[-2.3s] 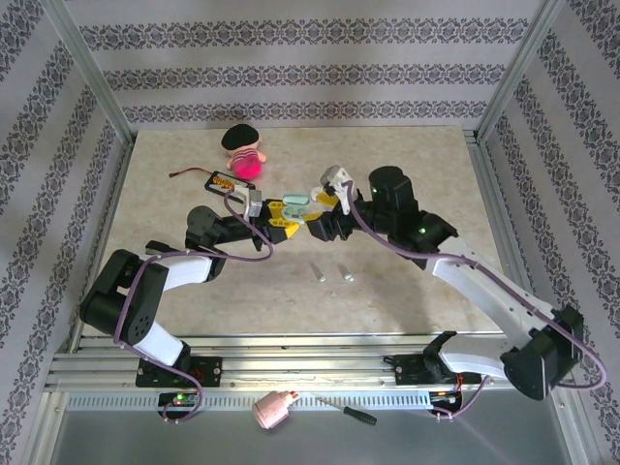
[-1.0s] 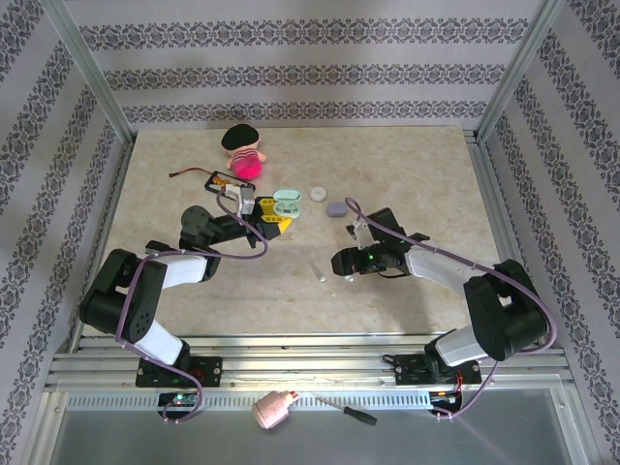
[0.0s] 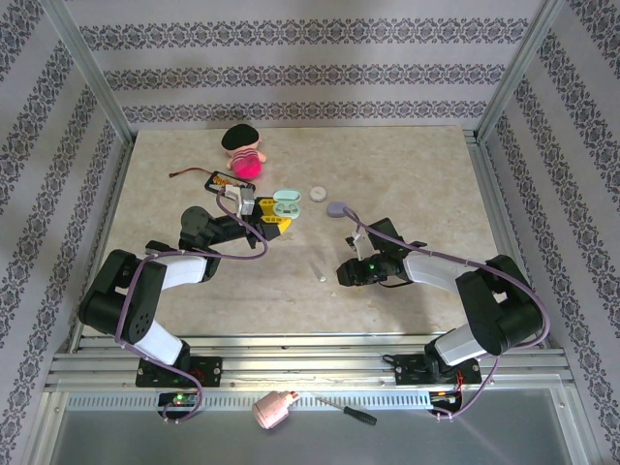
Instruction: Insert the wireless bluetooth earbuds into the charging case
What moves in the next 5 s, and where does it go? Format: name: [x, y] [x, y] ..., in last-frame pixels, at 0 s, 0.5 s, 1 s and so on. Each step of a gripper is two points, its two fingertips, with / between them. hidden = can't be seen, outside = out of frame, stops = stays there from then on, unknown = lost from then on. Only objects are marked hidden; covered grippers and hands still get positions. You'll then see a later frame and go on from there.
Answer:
mint green charging case: [287, 203] [287, 203] [287, 203] [287, 203] [286, 203] [286, 203] [285, 203] [264, 189] [257, 187] stops
robot's left gripper: [286, 207]/[288, 216] [286, 207]/[288, 216] [286, 207]/[288, 216] [286, 207]/[288, 216] [286, 207]/[288, 216] [286, 207]/[288, 216] [286, 207]/[288, 216] [265, 194]/[269, 202] [257, 193]/[262, 201] stops
robot's right gripper: [338, 278]/[346, 277] [341, 281]/[344, 280] [339, 279]/[344, 278] [339, 280]/[345, 279] [338, 279]/[343, 278] [338, 277]/[343, 277] [336, 270]/[347, 270] [328, 280]/[338, 276] [327, 285]/[334, 281] stops

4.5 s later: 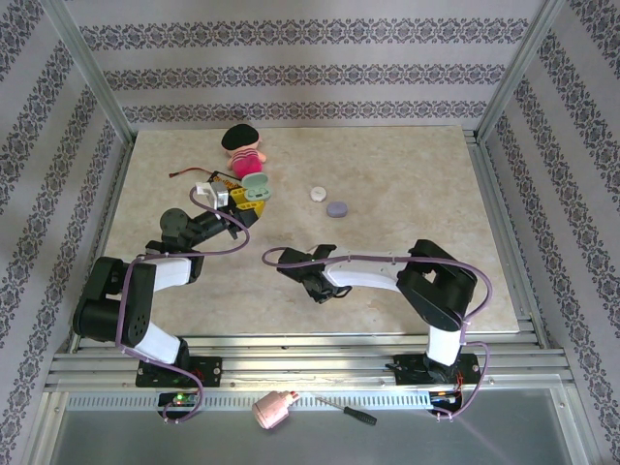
mint green charging case: [256, 186] [256, 186] [256, 186] [256, 187] [262, 193] [272, 203] [279, 213] stops
robot's left gripper: [256, 192]/[261, 200] [256, 192]/[261, 200] [255, 192]/[260, 200] [255, 192]/[260, 200] [261, 194]/[266, 203] [274, 209]/[277, 218] [279, 217]/[280, 227] stops
robot's right gripper: [329, 288]/[335, 284] [329, 287]/[335, 283] [330, 284]/[333, 282] [344, 265]/[349, 265] [342, 253]/[346, 255] [315, 231]/[319, 231] [288, 220]/[291, 218] stops

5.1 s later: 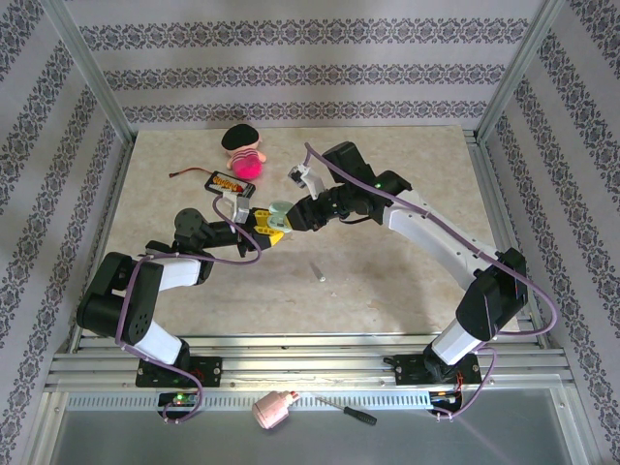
mint green charging case: [280, 217] [280, 216] [280, 215] [278, 213] [277, 211] [275, 208] [272, 207] stops
pale wireless earbud: [284, 224] [284, 223] [283, 222] [282, 219] [282, 217] [281, 214] [278, 212] stops
robot's left gripper: [281, 221]/[282, 230] [281, 220]/[282, 230] [281, 219]/[282, 229] [281, 219]/[282, 229] [281, 218]/[282, 228] [275, 210]/[277, 220] [271, 209]/[274, 219] stops
robot's right gripper: [286, 223]/[290, 220] [285, 224]/[290, 220] [283, 223]/[289, 219] [281, 224]/[290, 219] [288, 229]/[299, 221] [318, 255]/[332, 251] [317, 280]/[326, 280] [326, 275]/[331, 276] [318, 265]/[326, 265] [324, 266]/[329, 266] [326, 262]/[334, 262]

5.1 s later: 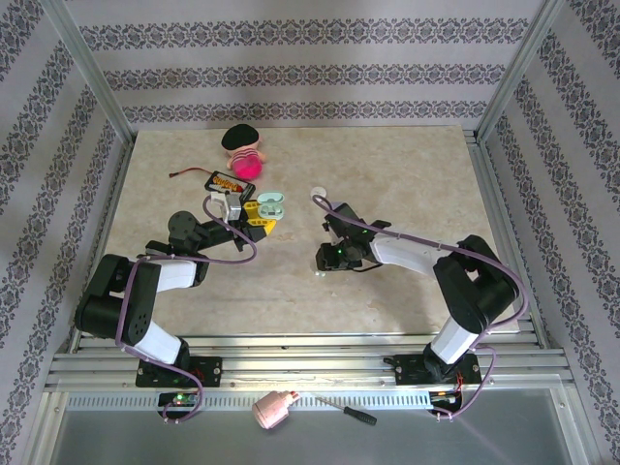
mint green charging case: [270, 205] [268, 204] [265, 203] [263, 201] [262, 201] [255, 196] [229, 182] [216, 176] stops
pale wireless earbud: [276, 211] [274, 209] [272, 208] [270, 206] [269, 205] [261, 201] [236, 186] [224, 179] stops
pale wireless earbud: [320, 273] [314, 276] [309, 279] [305, 281] hidden [306, 278] hidden hidden hidden hidden hidden
robot's left gripper: [270, 208]/[273, 218] [269, 208]/[272, 217] [269, 208]/[272, 217] [263, 204]/[267, 213] [261, 204]/[266, 213] [257, 202]/[262, 210] [229, 187]/[237, 193] [213, 181]/[222, 185] stops
robot's right gripper: [321, 264]/[330, 264] [310, 273]/[320, 272] [297, 276]/[308, 274] [297, 272]/[309, 269] [299, 284]/[310, 284] [296, 273]/[307, 273] [300, 272]/[311, 268] [296, 276]/[304, 272] stops

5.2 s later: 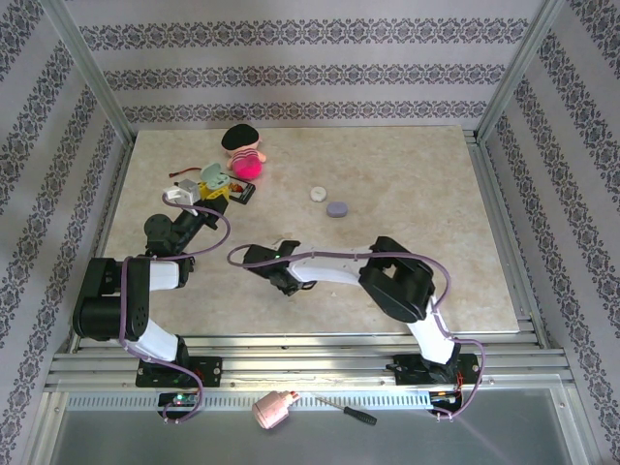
mint green charging case: [214, 176] [241, 185] [269, 197] [274, 199] [275, 199] [275, 200] [275, 200] [276, 200] [276, 203] stops
pale wireless earbud: [222, 179] [249, 189] [275, 201] hidden hidden hidden hidden hidden hidden hidden hidden
robot's left gripper: [215, 183]/[223, 187] [241, 190]/[249, 197] [268, 198]/[274, 208] [275, 201]/[281, 210] stops
robot's right gripper: [300, 276]/[304, 273] [303, 233]/[308, 232] [284, 207]/[288, 207] [267, 202]/[271, 202] [266, 200]/[270, 200] [268, 200]/[272, 200] [265, 200]/[275, 199] [276, 198]/[292, 195] [279, 178]/[300, 176] [282, 193]/[304, 189] [278, 197]/[304, 190]

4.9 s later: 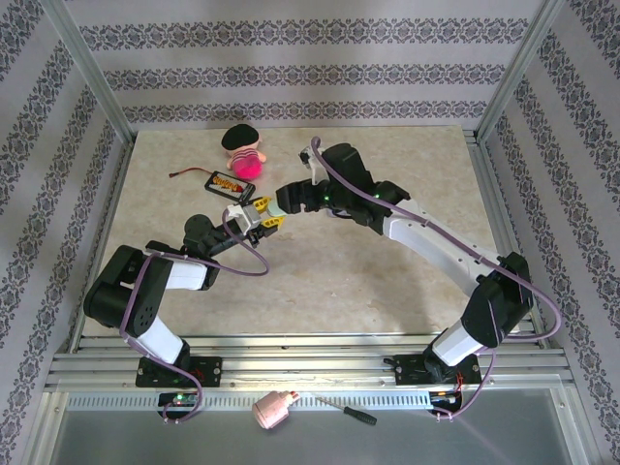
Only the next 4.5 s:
mint green charging case: [277, 207] hidden hidden hidden hidden hidden [337, 236] stops
robot's left gripper: [276, 203]/[282, 213] [277, 201]/[283, 211] [277, 202]/[283, 212] [270, 204]/[287, 234] [271, 215]/[286, 245] [273, 222]/[287, 252] [255, 206]/[277, 232] [190, 211]/[224, 217] [183, 221]/[216, 222] [184, 217]/[217, 218]
robot's right gripper: [280, 195]/[305, 188] [267, 213]/[293, 203] [271, 210]/[286, 203] [303, 205]/[319, 201] [327, 226]/[343, 225] [326, 237]/[346, 236] [339, 207]/[372, 206] [403, 204]/[437, 207] [401, 216]/[433, 217] [401, 209]/[433, 210]

